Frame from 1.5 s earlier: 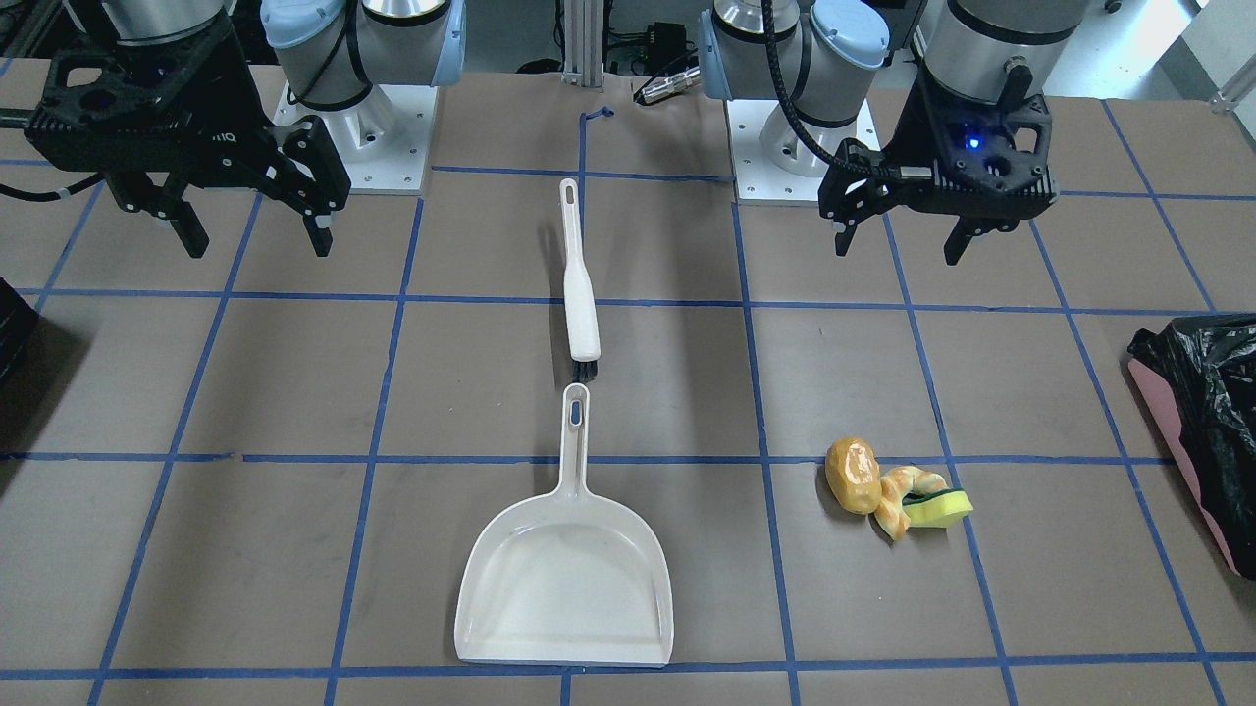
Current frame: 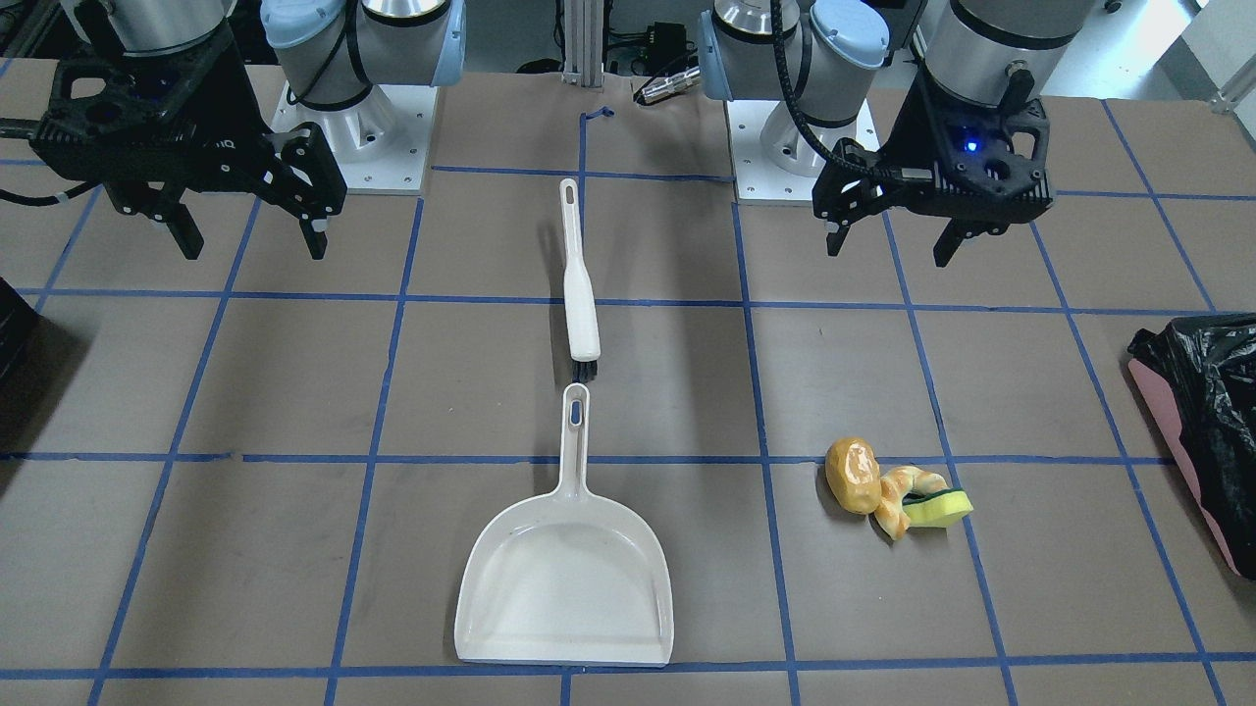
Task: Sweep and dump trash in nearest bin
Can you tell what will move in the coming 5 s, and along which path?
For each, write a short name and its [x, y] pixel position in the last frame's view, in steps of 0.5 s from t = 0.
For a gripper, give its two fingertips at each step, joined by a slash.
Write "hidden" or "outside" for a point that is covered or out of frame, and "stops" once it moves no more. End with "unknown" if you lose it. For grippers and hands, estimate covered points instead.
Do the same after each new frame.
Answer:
robot's left gripper: [931, 263]/[834, 253] [930, 262]/[833, 255] [932, 271]/[837, 267] [943, 336]/[848, 334] [909, 435]/[812, 432] [774, 490]/[681, 484] [661, 497]/[576, 486] [613, 463]/[537, 447] [610, 447]/[540, 430] [604, 437]/[549, 423] [598, 432]/[558, 422]
robot's right gripper: [316, 254]/[200, 252] [315, 255]/[198, 256] [330, 256]/[218, 257] [374, 252]/[274, 255] [477, 242]/[395, 246] [525, 233]/[450, 242] [574, 240]/[507, 251] [589, 224]/[531, 237] [596, 223]/[541, 235] [593, 228]/[552, 236] [582, 232]/[562, 235]

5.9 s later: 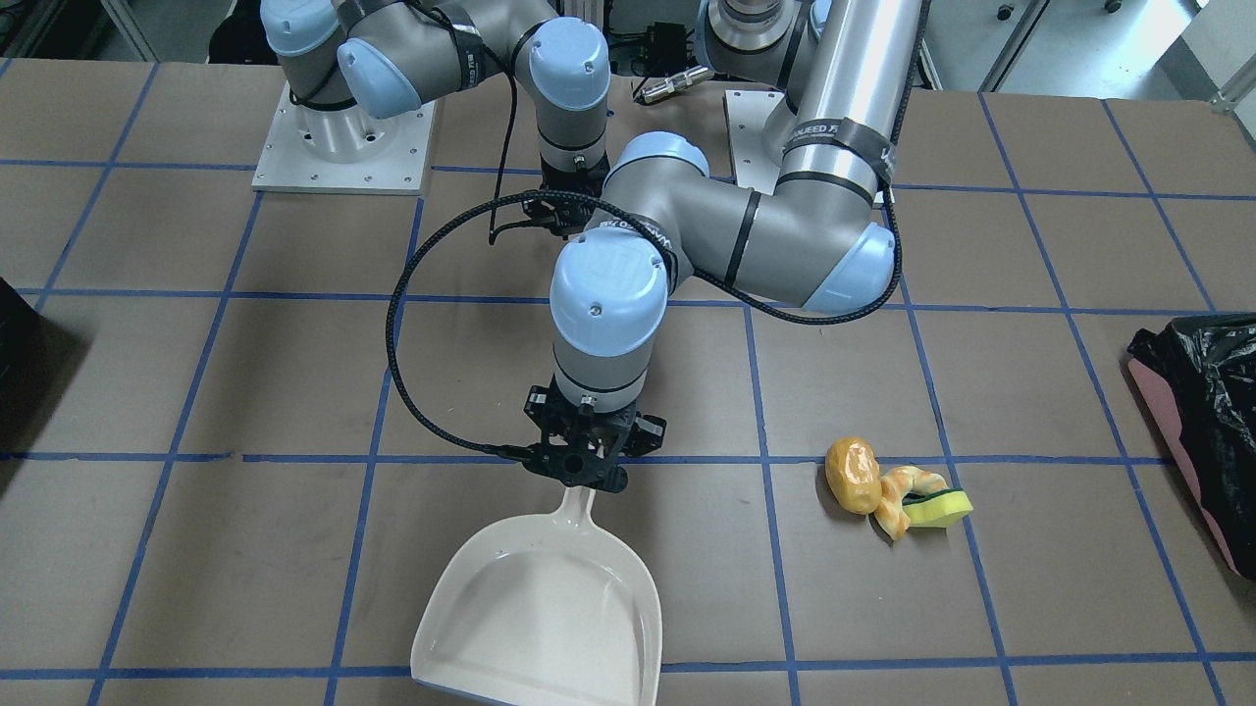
white dustpan: [544, 600] [737, 586] [930, 572] [1094, 550] [1139, 501] [1100, 486] [1062, 471] [1034, 463] [1031, 469] stops
white hand brush: hidden hidden hidden [613, 403] [657, 481] [695, 487] [732, 492] [769, 493] [801, 482] [832, 471] [865, 472]
golden-brown potato: [852, 475] [852, 475] [852, 475] [852, 475] [852, 475] [852, 475] [852, 475] [855, 475] [865, 476] [875, 476] [903, 485]
small croissant: [903, 496] [903, 496] [903, 496] [903, 496] [903, 496] [903, 496] [903, 496] [904, 497] [908, 500] [912, 503] [937, 511]
yellow-green sponge: [938, 508] [938, 508] [938, 508] [938, 508] [938, 508] [938, 508] [938, 508] [939, 508] [944, 508] [949, 508] [974, 512]
robot's left gripper: [608, 456]/[580, 448] [784, 498]/[752, 487] [1019, 478]/[986, 461] [1209, 439]/[1178, 417] outside [1238, 460]/[1223, 434] [1190, 460]/[1182, 435] [1180, 470]/[1171, 444] [1173, 479]/[1164, 454] stops
robot's right gripper: [583, 235]/[566, 237] [580, 242]/[562, 245] [580, 254]/[560, 256] [606, 308]/[585, 311] [652, 374]/[631, 376] [708, 388]/[687, 388] [754, 393]/[734, 391] [788, 406]/[768, 402] [818, 394]/[799, 391] [848, 380]/[828, 377] [880, 393]/[860, 390]

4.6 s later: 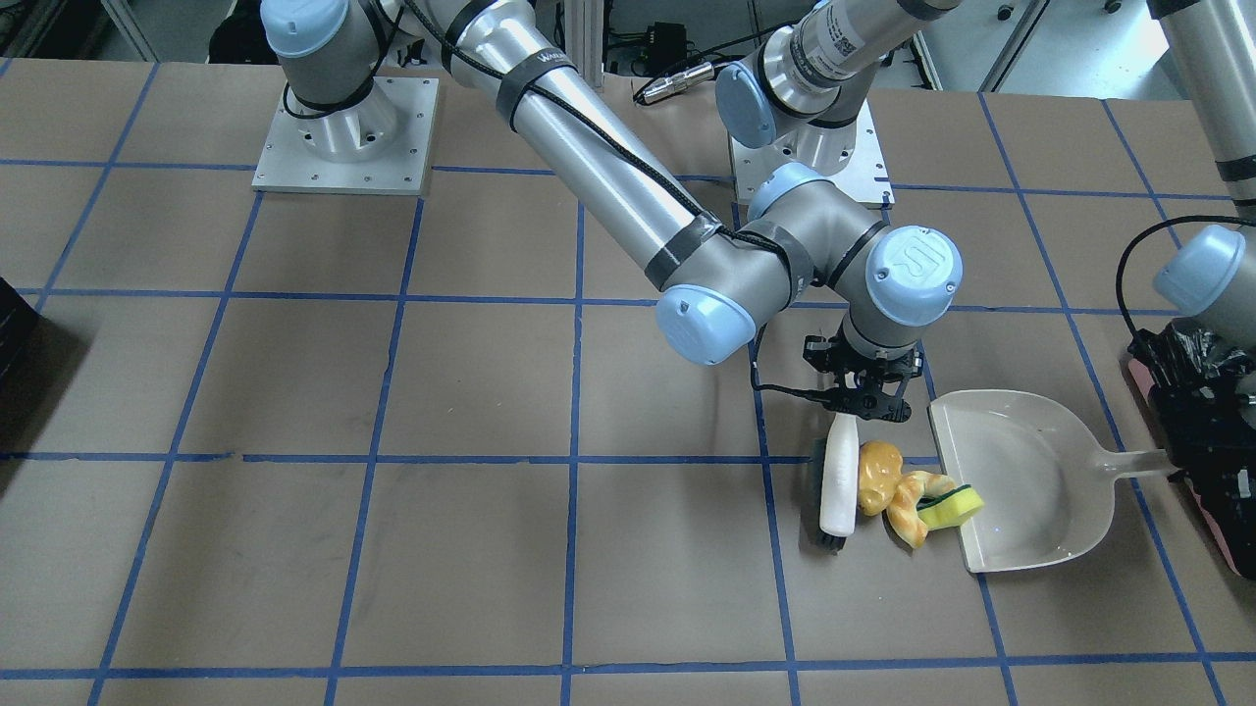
white dustpan: [1028, 477] [1028, 477] [1028, 477] [1028, 477] [1029, 477] [1035, 479] [1041, 481] [1085, 465] [1158, 433] [1231, 402] hidden
white hand brush: [840, 469] [873, 473] [906, 474] [944, 466] [986, 450] [972, 439] [958, 428] [886, 409] [770, 384] [653, 359] [610, 333]
golden-brown potato: [877, 477] [911, 487] [945, 493] [982, 485] [1029, 469] [1038, 467] [1046, 465] [1089, 446] [1160, 412] [1230, 379] hidden
small croissant: [913, 504] [944, 513] [976, 521] [1006, 523] [1019, 518] [1021, 520] [1023, 523] hidden hidden hidden hidden
yellow-green sponge: [950, 508] [981, 514] [1016, 522] [1052, 531] [1060, 528] [1064, 529] [1068, 531] hidden hidden hidden hidden
robot's left gripper: [1173, 479]/[1164, 454] [1174, 478]/[1165, 453] [1173, 479]/[1164, 453] [1174, 478]/[1165, 453] [1174, 479]/[1165, 453] [1174, 479]/[1165, 454] [1179, 479]/[1170, 454] [1211, 473]/[1198, 447] outside outside outside
robot's right gripper: [856, 382]/[837, 379] [887, 394]/[867, 391] [918, 394]/[898, 391] [956, 383]/[935, 381] [997, 365]/[976, 366] [1019, 351]/[997, 353] [984, 340]/[962, 341] [917, 335]/[895, 335] [788, 323]/[767, 323] [658, 276]/[638, 276] [594, 244]/[575, 243]

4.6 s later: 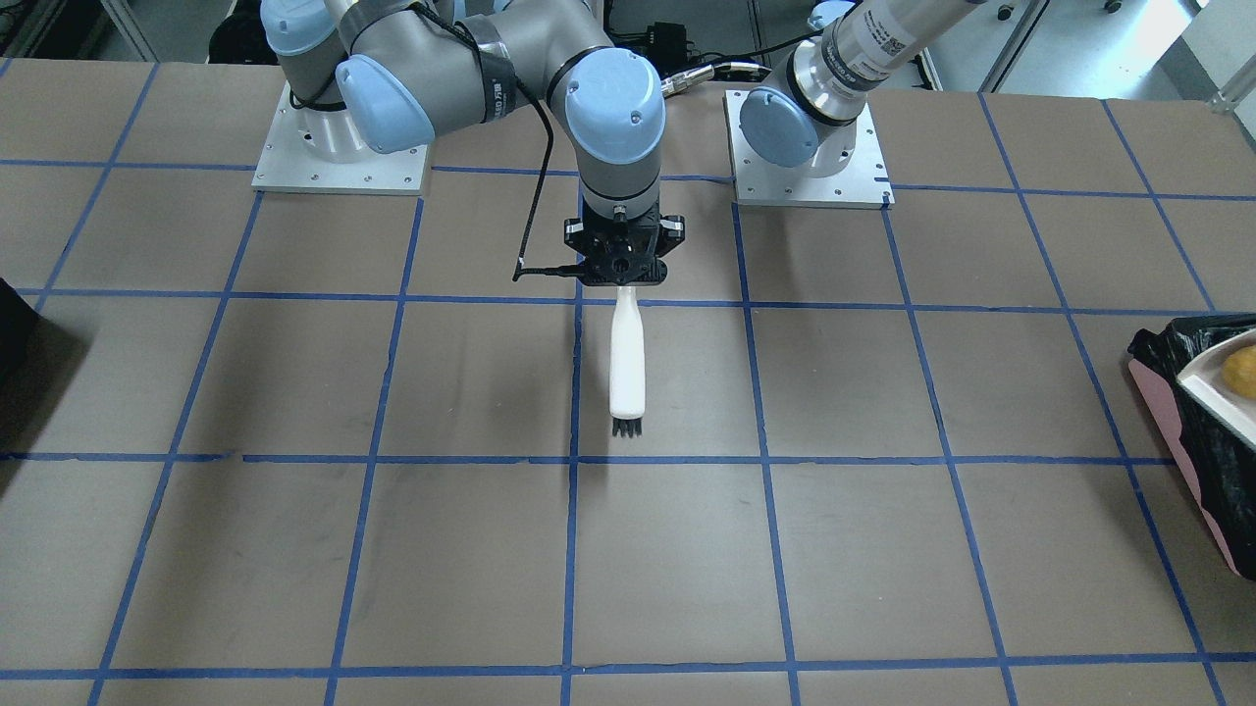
white dustpan: [1248, 394] hidden hidden hidden hidden hidden hidden hidden hidden hidden [1144, 572]
white hand brush: [626, 353] [605, 327] [584, 300] [575, 284] [577, 280] [578, 280] [583, 280] [588, 280] [591, 276] stops
golden-brown potato: [1246, 371] hidden hidden hidden hidden [1248, 408] hidden hidden hidden hidden hidden
robot's left gripper: outside outside outside outside outside outside outside outside outside outside outside/[1216, 397]
robot's right gripper: [638, 266]/[618, 266] [585, 237]/[567, 237] [579, 216]/[561, 215] [582, 210]/[565, 209] [581, 208]/[564, 208] [581, 209]/[564, 209] [582, 211]/[565, 211] [587, 214]/[559, 214] [595, 214]/[550, 213] [599, 214]/[552, 213] [609, 217]/[554, 217]

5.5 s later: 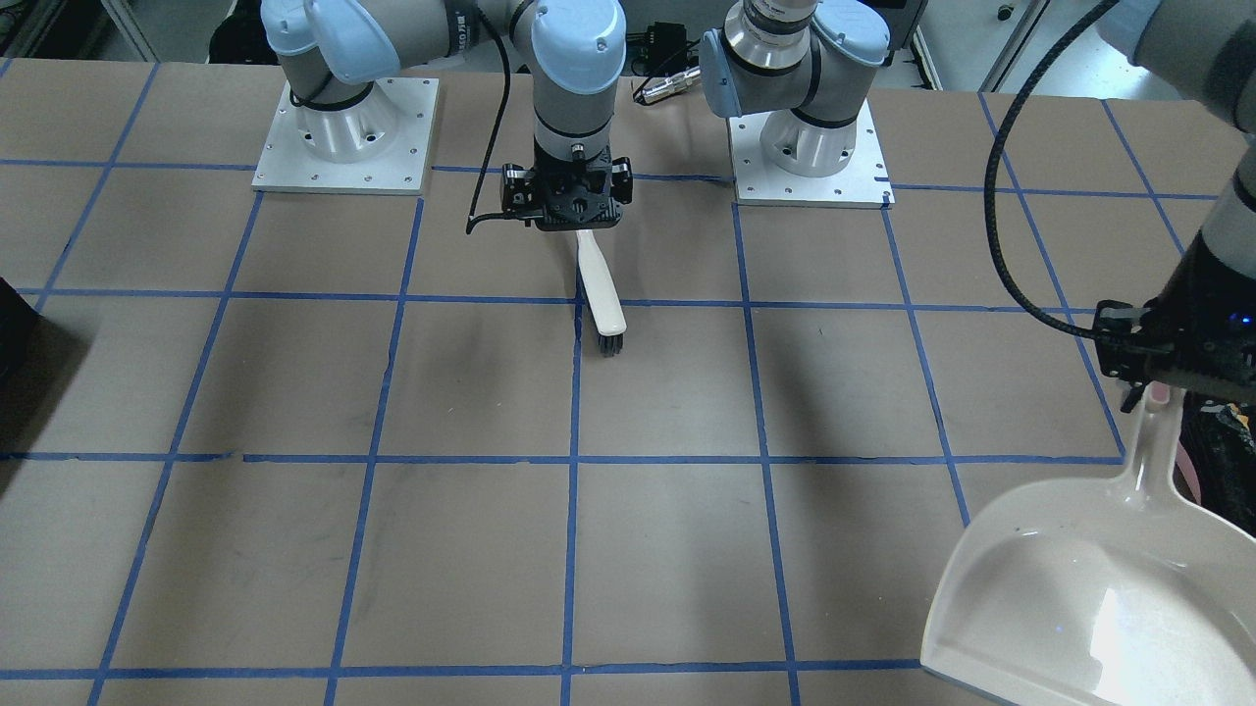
white dustpan: [1103, 594] [994, 598] [885, 601] [785, 586] [687, 565] [588, 544] [555, 536] stops
robot's left gripper: [1173, 420]/[1127, 408] [1061, 423]/[1019, 415] [910, 422]/[873, 417] [775, 409]/[742, 407] [678, 413]/[648, 408] [618, 405]/[591, 399] [599, 401]/[573, 394] [594, 398]/[567, 393] [610, 395]/[537, 383] [695, 424]/[613, 416] [867, 417]/[771, 415]
robot's right gripper: [597, 219]/[529, 223] [515, 225]/[438, 230] [408, 253]/[320, 255] [324, 270]/[227, 269] [329, 267]/[228, 265] [364, 266]/[265, 264] [360, 262]/[257, 262] [358, 244]/[253, 240] [372, 247]/[268, 246] stops

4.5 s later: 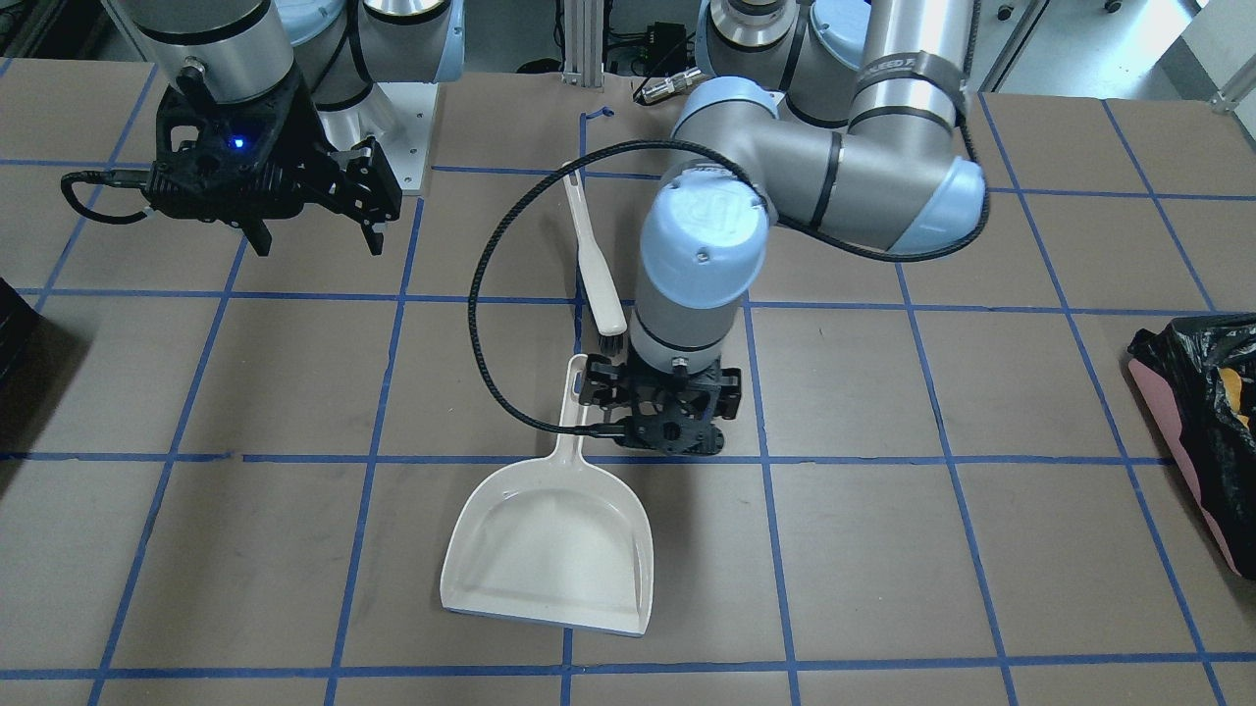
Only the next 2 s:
robot's left gripper: [688, 422]/[607, 414] [859, 420]/[764, 418] [978, 367]/[877, 370] [1003, 332]/[899, 330] [991, 324]/[889, 318]

